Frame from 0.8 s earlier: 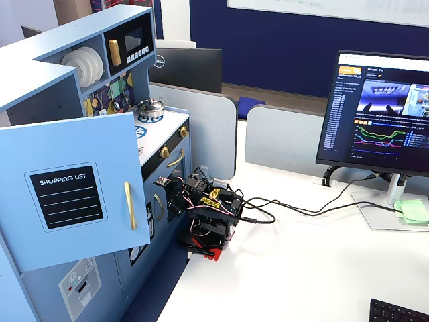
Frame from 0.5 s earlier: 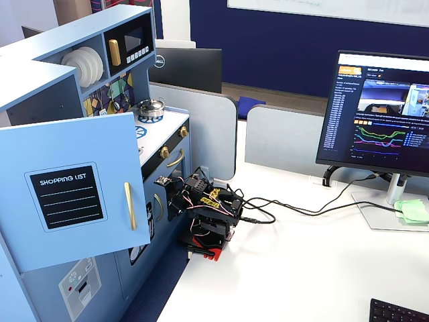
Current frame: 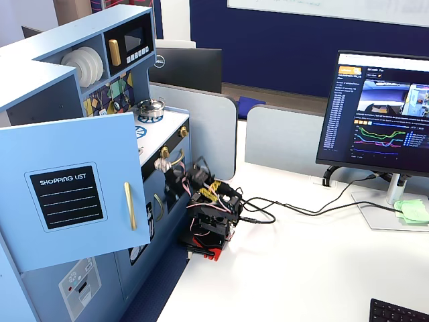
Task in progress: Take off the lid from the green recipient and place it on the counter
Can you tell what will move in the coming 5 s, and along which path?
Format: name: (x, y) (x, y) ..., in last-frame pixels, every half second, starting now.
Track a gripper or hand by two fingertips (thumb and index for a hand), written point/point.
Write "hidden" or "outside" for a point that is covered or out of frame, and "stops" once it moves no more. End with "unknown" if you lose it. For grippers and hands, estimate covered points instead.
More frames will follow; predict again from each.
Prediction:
green lid: hidden hidden hidden hidden hidden hidden (118, 110) (140, 115) (140, 133) stops
black robot gripper: (168, 211)/(170, 208) (149, 179)/(152, 176) (131, 148)/(134, 144) (118, 142)/(123, 135) (115, 144)/(119, 138) (115, 132)/(119, 127) (128, 118)/(132, 115) (145, 122)/(150, 120) (144, 138)/(150, 134) (144, 140)/(152, 136) (153, 165)/(160, 161)
human hand: outside outside outside outside (426, 293)/(420, 252) outside outside outside (416, 289)/(403, 253) (412, 290)/(402, 254) outside

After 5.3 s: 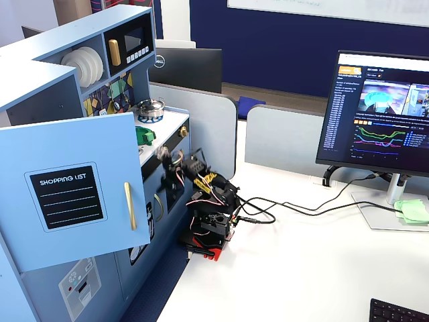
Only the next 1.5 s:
black robot gripper: (165, 199)/(172, 196) (169, 218)/(172, 215) stops

